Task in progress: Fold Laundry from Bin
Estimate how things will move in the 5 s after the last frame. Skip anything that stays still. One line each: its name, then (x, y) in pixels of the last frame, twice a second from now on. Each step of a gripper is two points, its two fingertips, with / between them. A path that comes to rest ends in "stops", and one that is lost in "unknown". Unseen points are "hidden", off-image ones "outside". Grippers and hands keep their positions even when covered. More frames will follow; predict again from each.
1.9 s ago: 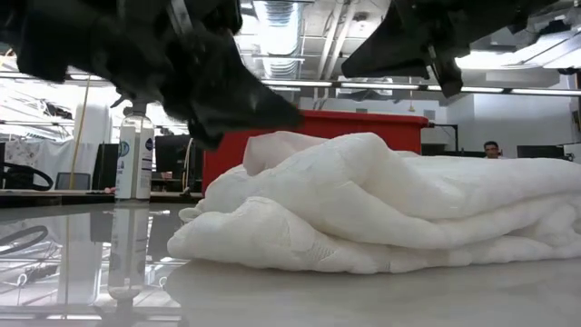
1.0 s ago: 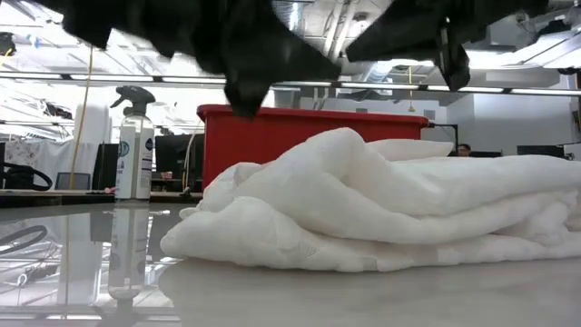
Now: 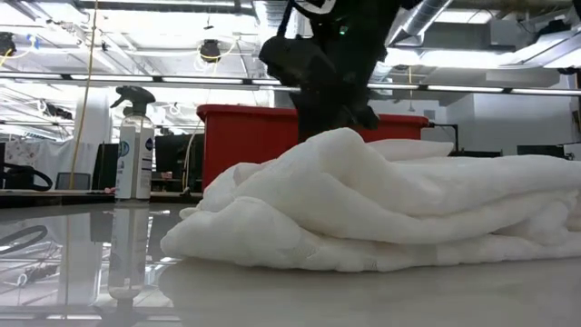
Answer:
white towel: (395, 206) (425, 204) (456, 202) (473, 200) (491, 199) stops
robot's left gripper: outside outside outside outside outside outside outside outside (248, 84)/(248, 84) (251, 139)/(251, 139) (225, 149)/(225, 149)
robot's right gripper: (300, 172)/(300, 172) (382, 230)/(382, 230) (430, 221)/(430, 221) (451, 175)/(451, 175) (461, 173)/(461, 173) (541, 225)/(541, 225) (514, 207)/(514, 207) (479, 161)/(481, 161) (413, 76)/(415, 77) (395, 45)/(396, 45) (357, 77)/(366, 79)

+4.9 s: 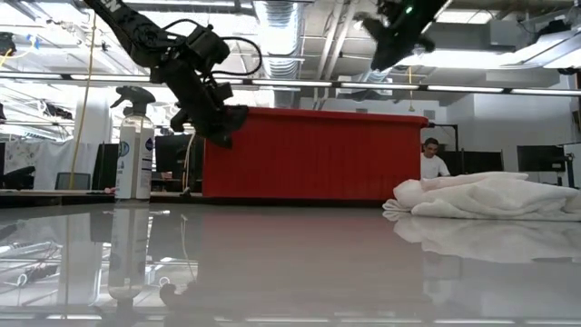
teal shorts: hidden hidden hidden hidden hidden hidden (331, 101) (340, 54) (337, 109) (313, 165) (314, 173)
robot's left gripper: (229, 147)/(229, 147) (227, 149)/(227, 149) (265, 63)/(266, 62) (269, 39)/(274, 30) (267, 49)/(274, 40) (266, 51)/(272, 42) (266, 49)/(272, 40) (270, 34)/(273, 23) outside outside (295, 0)/outside
robot's right gripper: (369, 71)/(376, 72) (342, 102)/(351, 104) (335, 110)/(348, 113) (329, 120)/(341, 124) (321, 152)/(332, 157) (328, 138)/(329, 138) (333, 16)/(333, 16) outside outside outside/(311, 2) outside

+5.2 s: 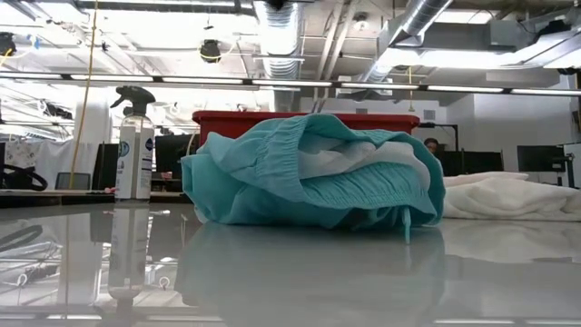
teal shorts: (314, 175) (314, 175) (314, 175) (314, 175) (296, 178) (281, 181) (281, 181) (281, 181) (281, 181) (282, 183) (283, 186)
robot's left gripper: outside (361, 53)/(350, 44) (412, 91)/(419, 90) (432, 110)/(440, 117) (379, 167)/(380, 181) (344, 138)/(344, 138) outside outside outside outside outside
robot's right gripper: outside outside outside outside outside outside (477, 14)/(460, 41) (390, 116)/(372, 117) (289, 117)/(274, 114) (307, 182)/(290, 163) (317, 185)/(298, 166)

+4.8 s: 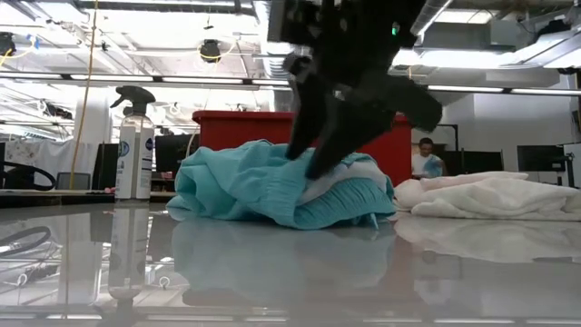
teal shorts: (282, 185) (283, 186) (283, 171) (288, 131) (344, 115) (346, 121) (342, 123) (338, 123) (323, 117) (289, 97) (256, 77)
robot's left gripper: outside outside outside outside outside (393, 49)/(411, 60) (434, 134)/(449, 160) (386, 187)/(398, 200) (357, 143)/(357, 143) outside outside
robot's right gripper: (312, 178)/(293, 159) (324, 187)/(305, 170) (295, 117)/(295, 116) outside outside outside outside outside outside outside outside

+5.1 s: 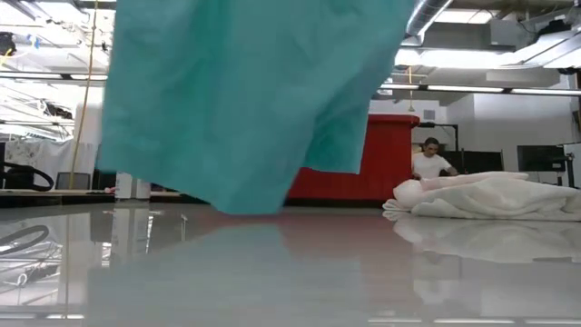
teal shorts: (250, 73) (227, 76) (219, 96) (176, 101) (146, 116) (123, 127) stops
robot's right gripper: outside outside (380, 17)/(383, 19) (362, 24)/(361, 32) (349, 31)/(346, 38) (312, 5)/(304, 17) (292, 75)/(285, 81) (277, 128)/(269, 131) (270, 129)/(265, 132) (284, 142)/(272, 138) (280, 143)/(269, 143)

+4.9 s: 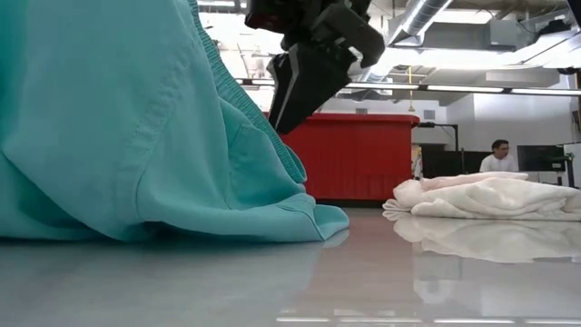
teal shorts: (124, 126) (124, 126) (153, 109) (231, 94) (238, 98) (268, 115) (291, 102) (261, 105) (261, 114) (262, 133) (254, 145)
robot's left gripper: outside outside outside outside outside outside (177, 5)/(177, 5) (84, 11)/(84, 11) outside outside outside
robot's right gripper: (280, 135)/(269, 135) (258, 144)/(258, 143) (327, 90)/(327, 90) (400, 26)/(400, 26) (410, 10)/(410, 10) (399, 44)/(399, 44) (406, 3)/(406, 2) (437, 6)/(437, 6) (546, 11)/(545, 11) outside (449, 6)/(438, 38)

